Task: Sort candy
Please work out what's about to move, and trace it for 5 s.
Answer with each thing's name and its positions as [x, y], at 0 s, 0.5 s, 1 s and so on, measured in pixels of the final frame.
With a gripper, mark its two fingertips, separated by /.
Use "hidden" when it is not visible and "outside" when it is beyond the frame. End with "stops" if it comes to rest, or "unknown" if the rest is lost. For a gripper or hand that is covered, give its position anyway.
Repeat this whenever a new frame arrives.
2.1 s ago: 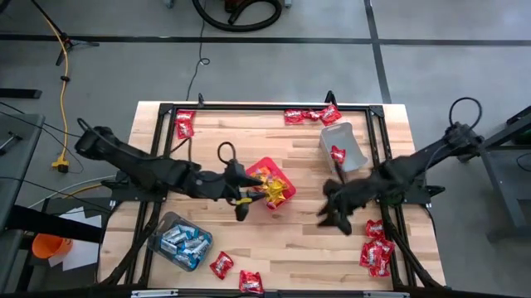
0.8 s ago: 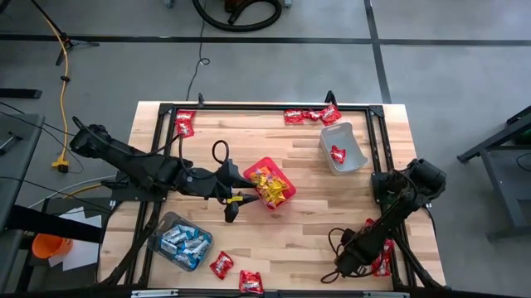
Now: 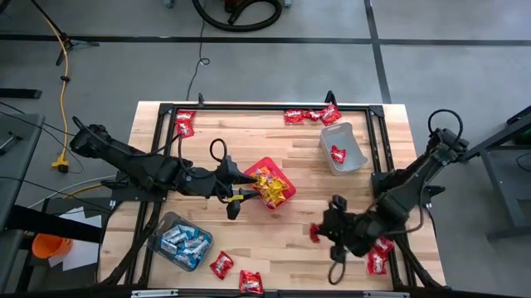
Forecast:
red candy packet: [315, 233] [286, 208] [294, 190] [317, 166] [331, 152] [340, 150] [344, 150] stops
robot's left gripper: [258, 181]/[260, 192] [258, 183]/[260, 194] [268, 169]/[269, 181] [264, 159]/[267, 168] [264, 158]/[267, 167] [264, 160]/[266, 169] [263, 164]/[266, 173] [248, 157]/[250, 166] [245, 150]/[247, 160] [243, 141]/[247, 148] [241, 138]/[245, 145]
robot's right gripper: [314, 230]/[314, 230] [279, 200]/[279, 200] [296, 183]/[296, 183] [316, 170]/[316, 170] [336, 124]/[336, 124] [340, 139]/[342, 139] [338, 149]/[349, 145] [335, 138]/[345, 137] [316, 115]/[327, 116] [326, 106]/[337, 103] [328, 113]/[338, 110]

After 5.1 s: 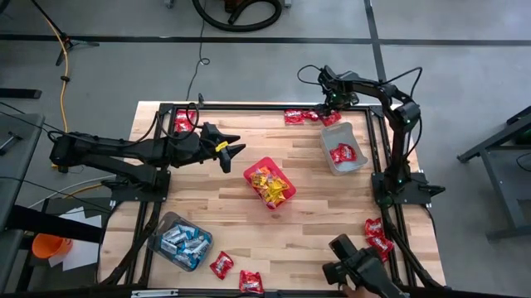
red candy packet: [330, 117] [334, 121] [339, 126] [342, 132] [345, 140] [348, 149] stops
robot's left gripper: [241, 138]/[245, 145] [240, 137]/[244, 144] [232, 132]/[236, 140] [232, 140]/[236, 148] [230, 136]/[235, 143] [230, 135]/[235, 141] [230, 136]/[235, 142] [236, 142]/[239, 149] [210, 136]/[217, 140] [179, 126]/[188, 127] [179, 125]/[186, 123]
robot's right gripper: [328, 115]/[338, 112] [333, 114]/[334, 114] [339, 96]/[339, 96] [352, 137]/[352, 137] [352, 148]/[352, 148] [344, 152]/[353, 148] [313, 123]/[321, 116] [296, 147]/[299, 135] [298, 145]/[301, 134] stops

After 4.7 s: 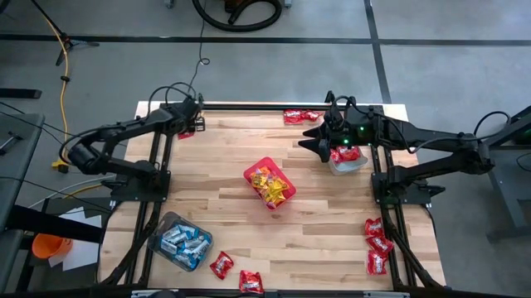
red candy packet: [184, 128] [184, 128] [184, 129] hidden hidden [241, 142] [245, 144] [268, 153] [303, 155] [339, 158] [338, 158]
robot's left gripper: [180, 126]/[188, 126] [180, 125]/[186, 124] [186, 133]/[190, 132] [200, 136]/[200, 136] [229, 128]/[229, 128] [237, 148]/[237, 148] [238, 148]/[238, 148] [266, 165]/[266, 165] [330, 162]/[330, 162] [335, 150]/[336, 151] [292, 138]/[293, 141]
robot's right gripper: [298, 143]/[303, 135] [298, 140]/[303, 133] [298, 141]/[303, 133] [299, 142]/[303, 134] [297, 139]/[301, 129] [296, 137]/[300, 127] [296, 138]/[300, 128] [300, 133]/[302, 123] [317, 125]/[316, 115] [317, 125]/[316, 115] [315, 138]/[315, 127]

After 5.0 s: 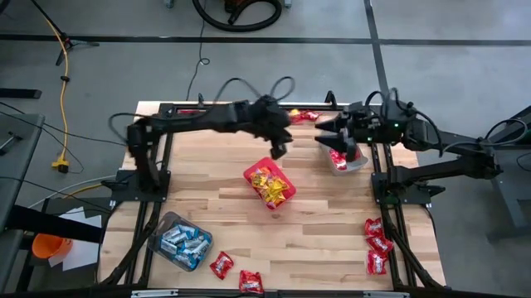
red candy packet: [374, 228] [374, 228] [374, 228] [374, 228] [374, 228] [371, 229] [363, 233] [362, 233] [362, 233] [363, 234] hidden
robot's left gripper: [292, 138]/[293, 141] [256, 158]/[257, 159] [244, 147]/[244, 149] [239, 144]/[239, 146] [239, 144]/[239, 146] [237, 141]/[237, 143] [202, 126]/[202, 127] [212, 133]/[212, 135] stops
robot's right gripper: [315, 138]/[315, 127] [342, 179]/[350, 172] [357, 209]/[369, 204] [362, 221]/[374, 213] [365, 227]/[377, 220] [371, 227]/[371, 227] [332, 209]/[332, 209] [345, 212]/[346, 211] [354, 233]/[366, 233] [356, 231]/[368, 230] [349, 223]/[350, 223]

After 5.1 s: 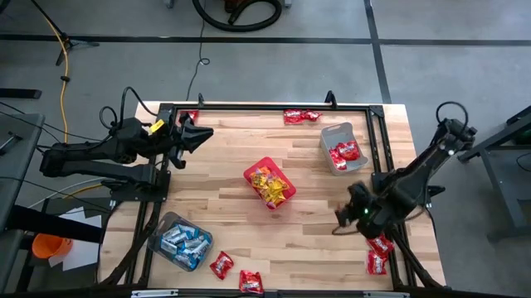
red candy packet: [311, 115] [311, 115] [311, 115] [311, 115] [311, 115] [311, 115] [310, 115] [306, 118] [321, 129] [339, 145] [340, 148]
robot's left gripper: [213, 131]/[213, 132] [213, 129]/[213, 130] [213, 129]/[213, 130] [214, 130]/[214, 131] [219, 136]/[219, 138] [224, 128]/[224, 129] [227, 128]/[228, 129] [225, 130]/[225, 131] [221, 143]/[221, 145] [229, 151]/[229, 153] [237, 144]/[237, 145]
robot's right gripper: [340, 213]/[342, 213] [347, 151]/[349, 151] [344, 140]/[354, 138] [323, 142]/[334, 140] [303, 117]/[312, 114] [305, 106]/[315, 102] [307, 122]/[315, 117] [309, 115]/[309, 115] [332, 133]/[333, 133] [340, 147]/[346, 146] [334, 139]/[345, 135]

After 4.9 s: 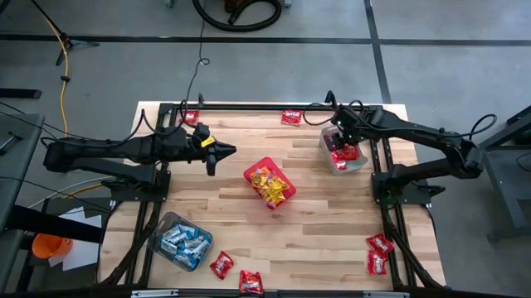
red candy packet: [188, 117] hidden hidden hidden [187, 118] [187, 118] [188, 117] [195, 118] [209, 121] stops
robot's left gripper: [235, 149]/[236, 150] [208, 114]/[212, 116] [185, 114]/[195, 114] [185, 117]/[194, 117] [185, 119]/[194, 121] [187, 120]/[195, 124] [193, 125]/[193, 125] [195, 113]/[195, 113] [199, 106]/[199, 106] [201, 117]/[209, 119] [203, 125]/[213, 127]
robot's right gripper: [336, 143]/[348, 139] [323, 128]/[334, 123] [323, 127]/[334, 124] [322, 128]/[333, 126] [322, 128]/[333, 125] [321, 128]/[333, 125] [321, 128]/[332, 126] [319, 127]/[330, 125] [308, 124]/[317, 121] [308, 128]/[317, 125] [307, 132]/[316, 128]

